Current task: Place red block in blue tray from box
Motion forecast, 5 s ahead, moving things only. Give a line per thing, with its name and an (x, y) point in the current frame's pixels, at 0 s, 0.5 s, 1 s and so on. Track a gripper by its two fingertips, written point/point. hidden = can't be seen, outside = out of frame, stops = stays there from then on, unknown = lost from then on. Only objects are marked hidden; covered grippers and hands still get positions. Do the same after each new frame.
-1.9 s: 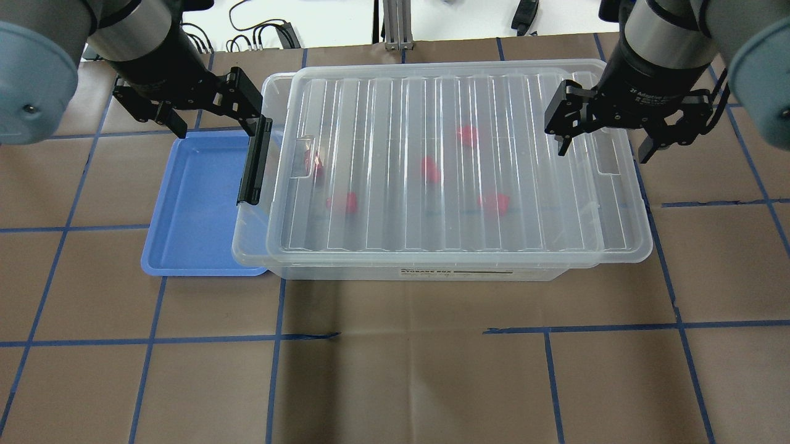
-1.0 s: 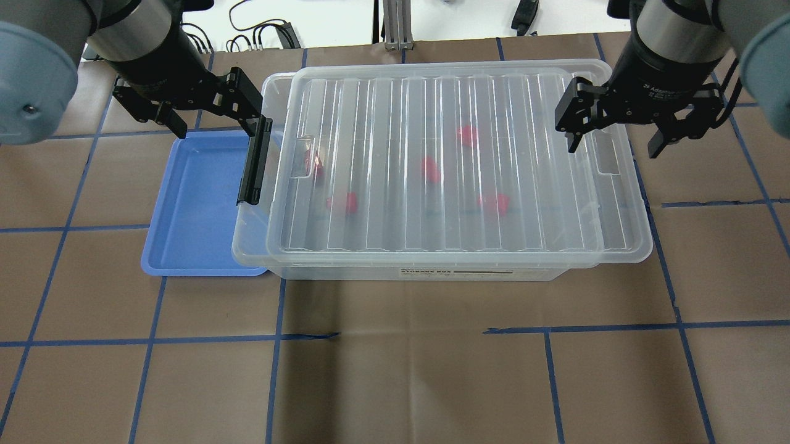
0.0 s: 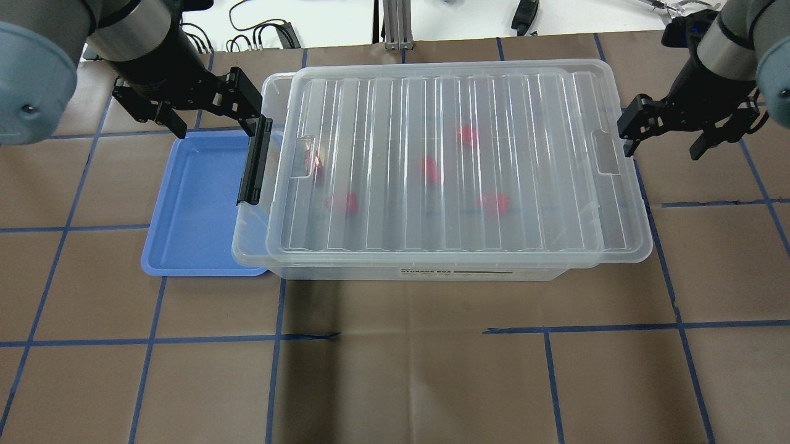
clear plastic box lid: (456, 159) (456, 159) (460, 158) (481, 157) (517, 157) (555, 158) (571, 159) stops
robot's left gripper: (188, 133)/(251, 131) (188, 133)/(251, 131) (188, 133)/(251, 131) (188, 133)/(251, 131) (188, 133)/(251, 131) (188, 133)/(251, 130) (196, 134)/(257, 137) (222, 136)/(266, 160) (275, 139)/(299, 177) (320, 166)/(335, 203) (330, 183)/(343, 217)
robot's right gripper: (629, 152)/(690, 155) (618, 173)/(676, 175) (626, 178)/(682, 179) (649, 178)/(704, 176) (686, 174)/(742, 168) (729, 178)/(785, 168) (751, 177)/outside (749, 149)/outside (642, 104)/(714, 116) (566, 110)/(637, 123) (561, 110)/(632, 121)

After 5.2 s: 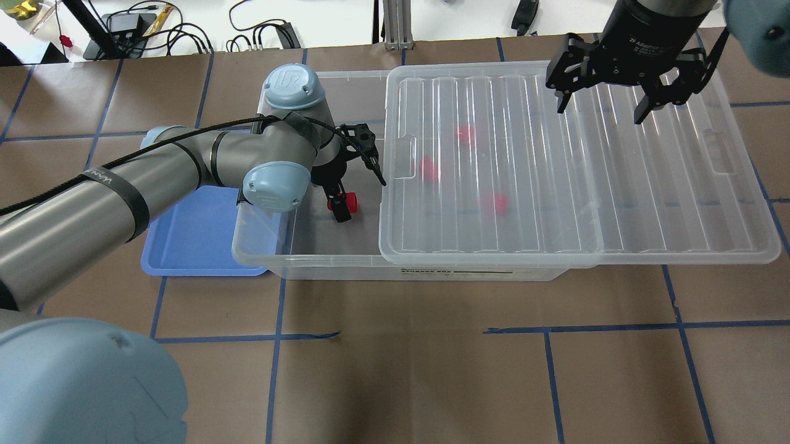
clear plastic box lid: (574, 159) (574, 159) (574, 159) (574, 159) (574, 159) (574, 159) (574, 159) (553, 156) (513, 155) (473, 157) (440, 159)
red block: (343, 202) (341, 196) (335, 178) (256, 137) (189, 150) (201, 164) (220, 180) (220, 189) (220, 195) stops
robot's left gripper: (334, 186)/(344, 218) (338, 194)/(343, 214) (327, 174)/(332, 188) (248, 138)/(255, 153) (180, 147)/(183, 163) (201, 160)/(200, 175) (217, 176)/(217, 190) (215, 186)/(215, 199) (211, 174)/(210, 204) (198, 151)/(204, 186) (207, 140)/(234, 173)
robot's right gripper: (563, 109)/(633, 119) (563, 109)/(633, 119) (562, 110)/(632, 120) (600, 106)/(670, 110) (750, 125)/outside outside (767, 198)/outside (738, 187)/outside (698, 179)/(752, 187) (655, 185)/(707, 195) (621, 186)/(674, 195)

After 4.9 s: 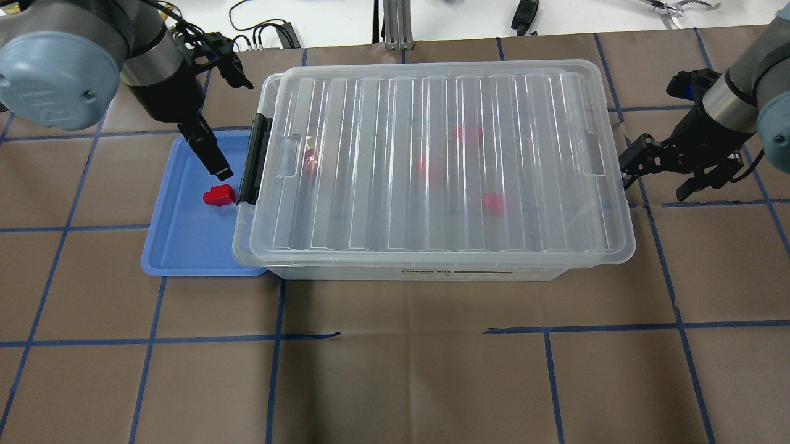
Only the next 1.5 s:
robot's left gripper: (206, 141)/(228, 176) (212, 125)/(256, 152) (194, 127)/(256, 132) (189, 142)/(254, 139)
robot's right gripper: (625, 186)/(678, 196) (632, 158)/(688, 165) (588, 113)/(653, 122) (550, 109)/(616, 119)

